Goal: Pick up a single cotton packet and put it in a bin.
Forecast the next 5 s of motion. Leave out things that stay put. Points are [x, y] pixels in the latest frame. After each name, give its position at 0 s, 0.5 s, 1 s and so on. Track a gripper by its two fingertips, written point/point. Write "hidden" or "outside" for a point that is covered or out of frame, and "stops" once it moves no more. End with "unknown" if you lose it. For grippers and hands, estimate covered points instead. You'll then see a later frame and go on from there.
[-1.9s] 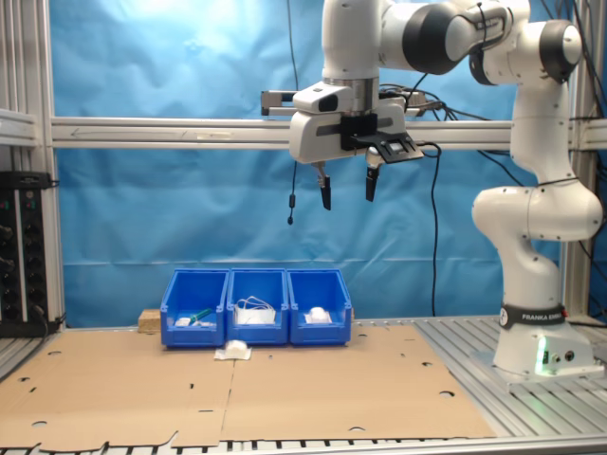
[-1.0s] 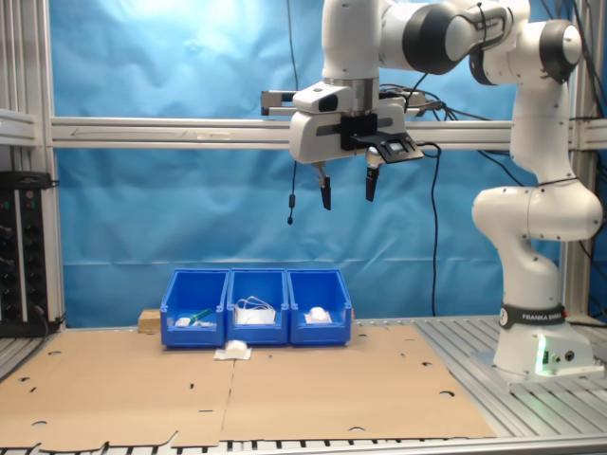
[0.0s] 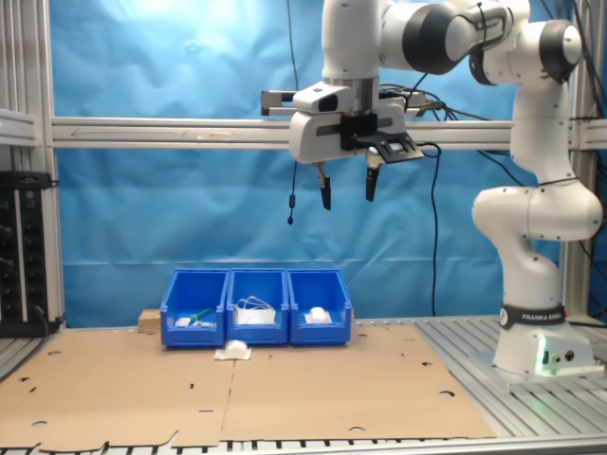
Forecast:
gripper: [327, 208]/[368, 200] [327, 208]/[368, 200] [327, 208]/[368, 200] [327, 208]/[368, 200] [327, 208]/[368, 200] [326, 208]/[367, 200] [286, 214]/[328, 210] [239, 231]/[280, 231] [223, 251]/[262, 253] [220, 268]/[257, 268] [223, 293]/[260, 291]

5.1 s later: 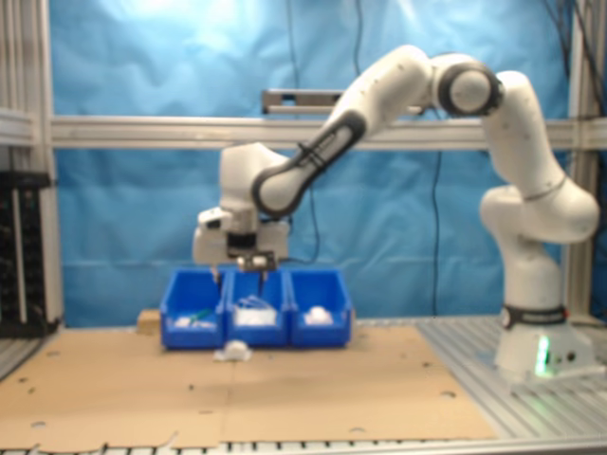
gripper: [223, 298]/[259, 296] [215, 329]/[251, 325] [209, 349]/[245, 345] [210, 345]/[244, 342] [216, 349]/[250, 345] stops

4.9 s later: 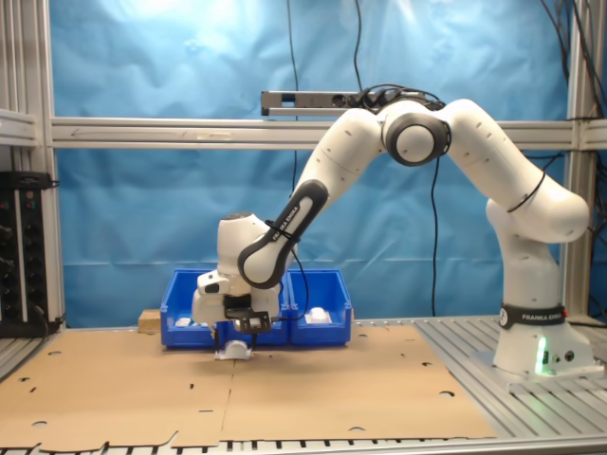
white cotton packet: [233, 351] [233, 351] [232, 351] [232, 351] [232, 350] [233, 335] [236, 299] [264, 272] [291, 257] [306, 251] [312, 251]
gripper: [220, 352]/[253, 348] [220, 352]/[253, 348] [225, 351]/[248, 349] [231, 349]/[240, 348] [234, 349]/[237, 348] [237, 337]/[240, 337] [233, 298]/[237, 298] [267, 268]/[270, 268] [294, 255]/[297, 255] [309, 249]/[312, 249] [314, 250]/[317, 250]

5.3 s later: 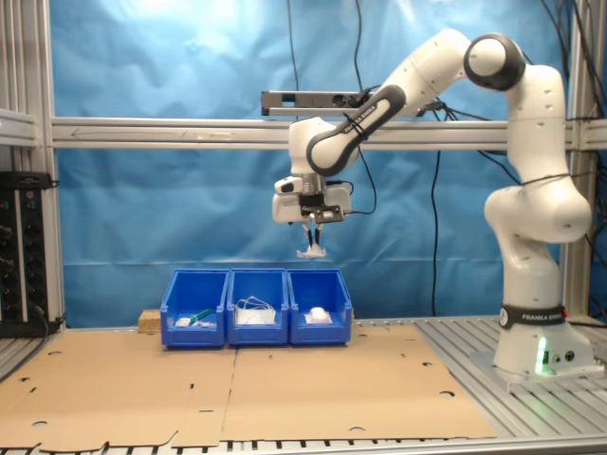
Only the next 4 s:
white cotton packet: [312, 251] [312, 251] [311, 251] [313, 278] [318, 316] stops
gripper: [313, 250]/[316, 250] [313, 250]/[315, 250] [312, 250]/[315, 250] [307, 250]/[318, 249] [298, 251]/[327, 248] stops

